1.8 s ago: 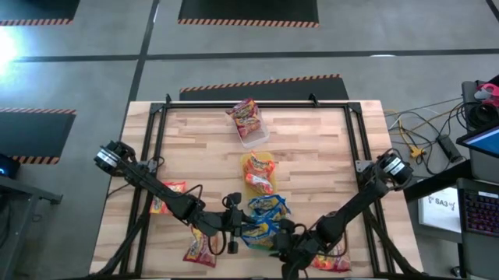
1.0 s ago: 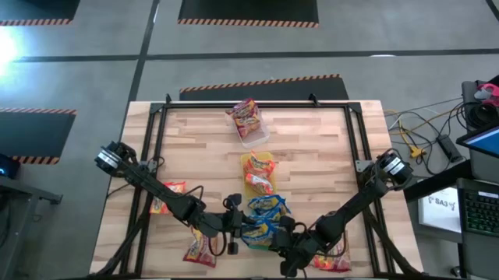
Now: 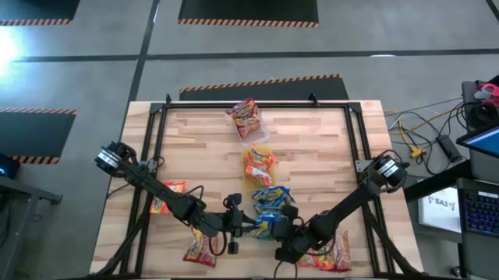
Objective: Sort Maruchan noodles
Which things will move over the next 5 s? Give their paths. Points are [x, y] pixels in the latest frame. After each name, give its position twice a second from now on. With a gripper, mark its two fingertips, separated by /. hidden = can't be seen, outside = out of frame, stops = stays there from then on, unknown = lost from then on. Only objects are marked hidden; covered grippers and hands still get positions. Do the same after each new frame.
blue noodle packet: [263, 227] [263, 228] [268, 230] [271, 232] [275, 233] stops
robot's left gripper: [259, 225]/[259, 227] [259, 225]/[259, 228] [261, 230]/[261, 232] [265, 230]/[265, 233] [267, 229]/[267, 232] [267, 229]/[266, 232] [266, 229]/[266, 232] [266, 230]/[266, 232] [266, 230]/[266, 232] [265, 226]/[264, 228] [259, 211]/[260, 213]
robot's right gripper: [272, 230]/[272, 230] [275, 241]/[275, 241] [279, 240]/[279, 239] [295, 232]/[295, 231] [294, 229]/[294, 228] [289, 230]/[289, 229] [288, 237]/[288, 236] [282, 240]/[282, 240] [277, 239]/[277, 238] [282, 240]/[282, 240] [303, 200]/[304, 199]

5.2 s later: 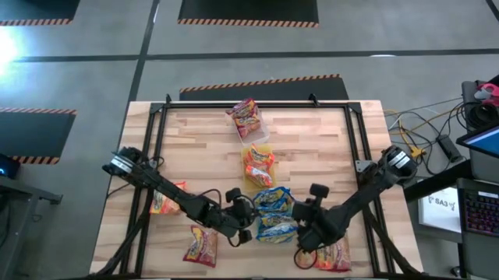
blue noodle packet: [277, 232] [275, 233] [271, 244] [268, 251] stops
blue noodle packet: [274, 197] [273, 198] [269, 207] [265, 214] stops
blue noodle packet: [273, 206] [273, 207] [269, 216] [266, 223] stops
blue noodle packet: [275, 220] [273, 221] [270, 231] [267, 238] stops
green plastic container: [274, 217] [273, 218] [270, 228] [267, 235] stops
orange noodle packet: [315, 250] [315, 250] [315, 250] [315, 250] [315, 250] [315, 250] [315, 250] [314, 250] [311, 249] [308, 248] [307, 235]
robot's left gripper: [259, 211]/[260, 213] [257, 211]/[257, 213] [256, 229]/[256, 231] [251, 231]/[251, 233] [249, 229]/[249, 231] [246, 200]/[247, 202] stops
robot's right gripper: [304, 202]/[304, 202] [292, 216]/[292, 215] [285, 222]/[285, 221] [281, 233]/[281, 233] [288, 232]/[288, 231] [303, 228]/[303, 227] [315, 253]/[319, 248] [324, 255]/[333, 250] [312, 250]/[319, 245] [307, 247]/[311, 243] [310, 248]/[311, 247]

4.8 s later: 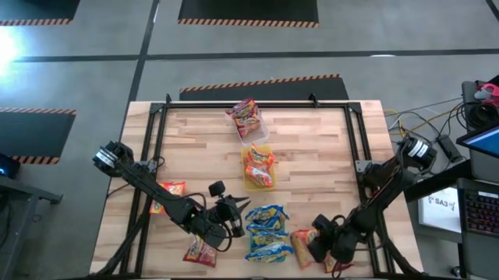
orange noodle packet: [307, 248] [308, 216] [298, 178] [276, 162] [263, 156] [261, 159] [261, 164] stops
robot's left gripper: [249, 198]/[250, 200] [249, 198]/[250, 200] [243, 188]/[244, 189] [225, 169]/[226, 171] [219, 164]/[220, 166] [218, 164]/[220, 166] [218, 164]/[220, 166] [218, 166]/[220, 167] [217, 167]/[218, 169] [214, 177]/[215, 179] [199, 217]/[205, 225]
robot's right gripper: [309, 248]/[310, 246] [312, 228]/[313, 227] [302, 176]/[302, 175] [280, 158]/[280, 157] [266, 154]/[266, 153] [265, 160]/[265, 159] [266, 166]/[266, 165] [263, 168]/[263, 167] [265, 168]/[265, 163] [275, 165]/[277, 157] [284, 183]/[285, 175]

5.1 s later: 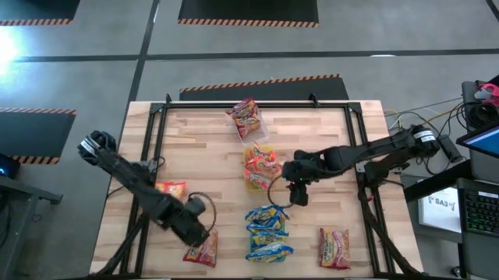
maroon noodle packet: [201, 246] [201, 246] [204, 244] [207, 240] [205, 219] [217, 188] [233, 153] [249, 118] [253, 124] stops
robot's left gripper: [195, 223]/[202, 231] [189, 242]/[199, 248] [196, 241]/[205, 248] [201, 240]/[206, 243] [199, 227]/[201, 228] [209, 182]/[211, 183] [223, 134]/[225, 136] [243, 119]/[244, 121] stops
robot's right gripper: [286, 186]/[287, 178] [293, 196]/[293, 188] [289, 197]/[289, 189] [289, 196]/[289, 188] [289, 196]/[289, 188] [288, 191]/[288, 182] [296, 179]/[296, 171] [298, 168]/[299, 160] stops

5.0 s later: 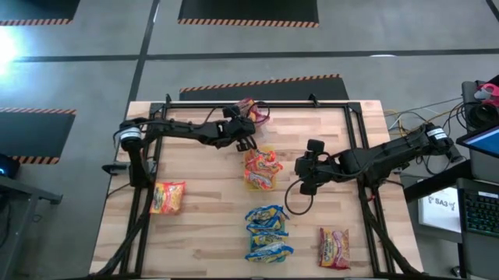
orange noodle packet: [168, 198] [168, 198] [168, 198] [168, 198] [168, 198] hidden [169, 198] [172, 198] [191, 200] [196, 200] [196, 201]
robot's left gripper: [245, 122]/[246, 124] [241, 120]/[243, 125] [240, 112]/[245, 122] [225, 121]/[233, 132] [202, 168]/[211, 177] [187, 192]/[197, 200] [164, 202]/[176, 207] [161, 202]/[173, 206] [185, 204]/[196, 208] [188, 198]/[199, 204] [174, 208]/[186, 211]

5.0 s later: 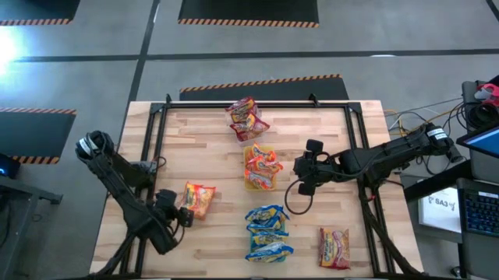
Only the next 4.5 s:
orange noodle packet: [196, 201] [196, 200] [206, 194] [214, 191] [221, 188] [223, 187] [225, 187] [225, 186] [221, 178] [220, 170]
robot's left gripper: [174, 208]/[186, 211] [174, 211]/[186, 213] [190, 203]/[200, 205] [201, 193]/[210, 194] [207, 188]/[215, 186] [211, 189]/[220, 188] [215, 189]/[224, 190] [219, 189]/[222, 189] [218, 183]/[220, 183] [216, 171]/[218, 172]

